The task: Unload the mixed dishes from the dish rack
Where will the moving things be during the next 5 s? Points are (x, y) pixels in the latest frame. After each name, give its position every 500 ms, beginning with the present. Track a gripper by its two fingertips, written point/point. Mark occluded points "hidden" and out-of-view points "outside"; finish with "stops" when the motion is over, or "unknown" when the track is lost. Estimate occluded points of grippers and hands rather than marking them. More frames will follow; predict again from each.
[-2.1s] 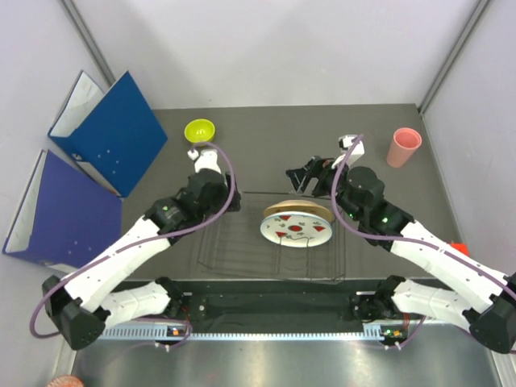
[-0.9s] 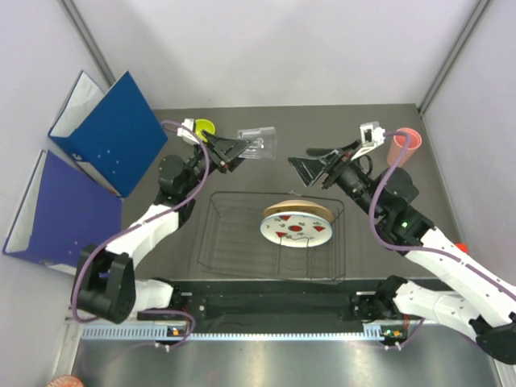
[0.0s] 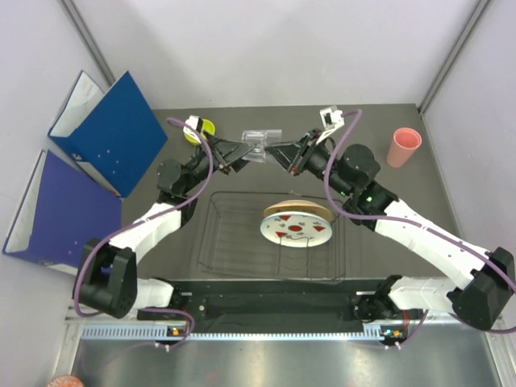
clear drinking glass: (262, 145) (340, 114) (380, 165) (387, 176) (390, 177) stops
robot's left gripper: (258, 150)/(255, 144) (234, 140)/(238, 129) (219, 170)/(233, 156) (222, 181)/(235, 167) (222, 183)/(236, 169) (222, 185)/(236, 171) (235, 189)/(254, 188) (234, 194)/(253, 210) (239, 192)/(257, 208) (256, 203)/(265, 218) (261, 212)/(267, 227)
robot's right gripper: (267, 147)/(268, 146) (330, 115)/(330, 115) (377, 151)/(377, 151) (381, 166)/(382, 166) (381, 166)/(388, 170) (373, 137)/(388, 147) (334, 141)/(352, 143) (330, 175)/(347, 172) (316, 208)/(328, 197) (314, 204)/(328, 195) (311, 198)/(325, 189)

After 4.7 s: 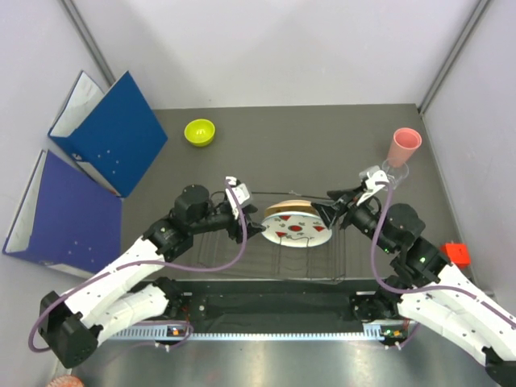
robot's left gripper: (258, 210)/(265, 228) (264, 207)/(270, 223) (272, 210)/(276, 221) (274, 208)/(279, 222) (266, 197)/(275, 216) (257, 176)/(270, 194) (260, 172)/(268, 190) (262, 190)/(266, 208) (266, 195)/(270, 210) (271, 193)/(274, 208) (278, 200)/(280, 211)
robot's right gripper: (313, 201)/(326, 192) (310, 197)/(324, 188) (310, 199)/(323, 190) (309, 201)/(323, 192) (308, 201)/(322, 192) (308, 200)/(322, 191) (307, 201)/(320, 192) (302, 202)/(315, 193) stops

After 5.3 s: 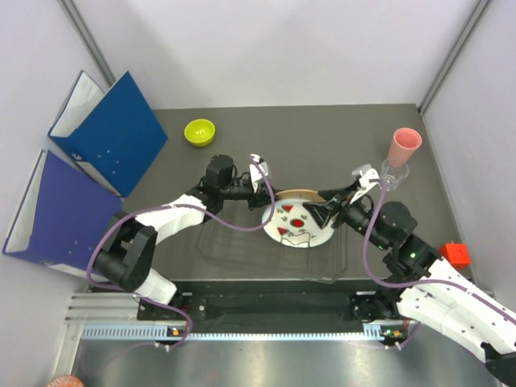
tan floral plate: (301, 209) (297, 218) (294, 220) (294, 222) (294, 223) (296, 224) (296, 222) (296, 219) (295, 221) stops
white watermelon plate: (298, 223) (292, 228) (289, 230) (288, 233) (289, 235) (291, 238) (291, 236) (291, 234) (289, 236) stops
wire dish rack: (273, 235) (267, 240) (265, 243) (263, 246) (264, 248) (267, 252) (267, 250) (266, 247) (266, 249) stops
robot's left gripper: (282, 198)/(282, 201) (280, 202)/(280, 202) (276, 203)/(276, 203) (273, 206)/(274, 206) (275, 207)/(275, 207) (276, 210)/(277, 210) (276, 206)/(277, 206) (276, 204)/(276, 204) (273, 207)/(273, 207) stops
robot's right gripper: (304, 202)/(318, 192) (304, 202)/(318, 192) (307, 197)/(322, 190) (323, 202)/(343, 208) (332, 221)/(346, 227) (335, 235)/(335, 235) (333, 232)/(333, 233) (334, 226)/(334, 226) (333, 226)/(334, 226) (331, 225)/(334, 226) (329, 223)/(341, 228)

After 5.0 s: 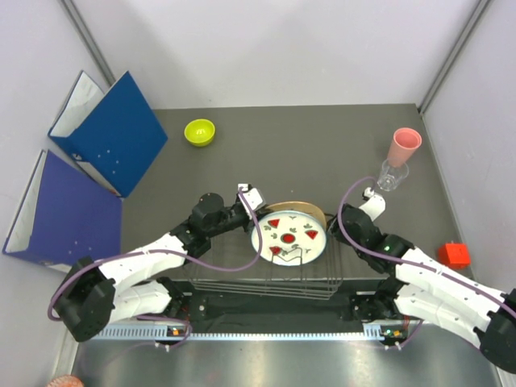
tan floral plate: (292, 223) (292, 224) (292, 224) (291, 223) (289, 215) (286, 204) (284, 182) (272, 146) (244, 104) (258, 110) (265, 128)
white watermelon plate: (289, 238) (289, 239) (289, 241) (288, 245) (287, 256) stops
robot's left gripper: (271, 208)/(271, 208) (271, 209)/(271, 209) (271, 208)/(271, 208) (271, 209)/(271, 209) (266, 201)/(266, 201) (265, 198)/(265, 198) (261, 180)/(261, 180) (249, 131)/(249, 132) (223, 118)/(223, 118) (234, 119)/(234, 119) (240, 134)/(240, 134)
robot's right gripper: (329, 223)/(341, 228) (328, 223)/(341, 228) (326, 206)/(340, 211) (326, 195)/(340, 200) (324, 194)/(337, 198) (325, 193)/(339, 197) (334, 175)/(349, 179) (335, 170)/(350, 173) (332, 157)/(348, 159) (310, 135)/(327, 141) (295, 121)/(309, 125)

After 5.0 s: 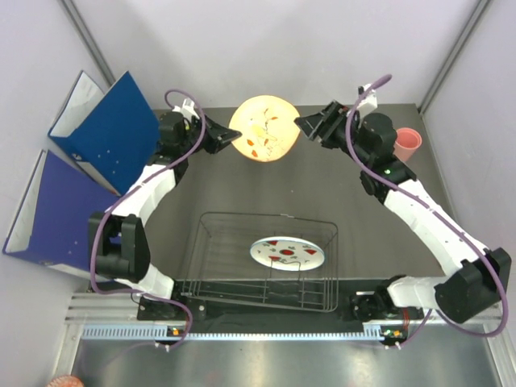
tan floral plate: (264, 128) (268, 132) (268, 137) (271, 138) (274, 141) (269, 141) (290, 129) (309, 128) (306, 137) (308, 141) (308, 143)
robot's left gripper: (240, 133)/(240, 133) (244, 136)/(244, 136) (243, 139)/(243, 139) (244, 139)/(244, 139) (247, 139)/(247, 139) (240, 136)/(253, 124) (198, 135)/(213, 119) (201, 152)/(215, 136) (204, 159)/(218, 143) (205, 160)/(219, 144) (207, 164)/(222, 149)
robot's right gripper: (296, 121)/(311, 125) (291, 127)/(306, 132) (293, 128)/(309, 133) (295, 138)/(312, 142) (290, 128)/(291, 128) (287, 129)/(288, 129) (308, 109)/(309, 110) (323, 134)/(324, 136) (321, 135)/(322, 136) (321, 137)/(329, 145) (336, 126)/(346, 135)

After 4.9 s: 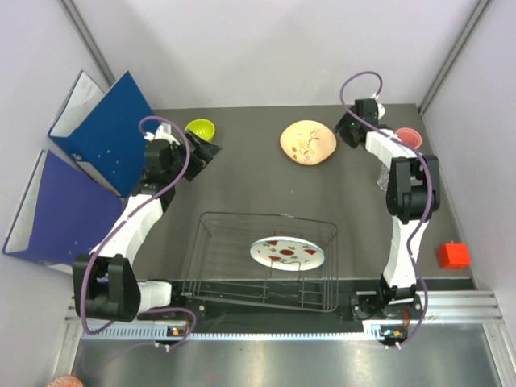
white watermelon plate: (287, 253) (287, 253) (287, 253) (287, 253) (287, 253) (288, 252) (282, 241) (290, 212) (277, 138) (276, 121) (281, 126)
robot's left gripper: (206, 163)/(221, 148) (222, 147)/(249, 150) (249, 185)/(259, 213) (268, 227)/(271, 255) (271, 236)/(273, 254) (275, 243)/(275, 248) (267, 236)/(268, 241) (272, 207)/(273, 212) (262, 147)/(266, 150) (266, 132)/(267, 130) (271, 138)/(272, 136)
robot's right gripper: (333, 132)/(343, 140) (322, 104)/(333, 111) (335, 135)/(347, 138) (333, 156)/(345, 158) (331, 164)/(343, 166) (330, 169)/(342, 171) (330, 169)/(342, 171) (333, 166)/(344, 168) (354, 148)/(364, 149) (337, 152)/(349, 154) (319, 148)/(332, 152)

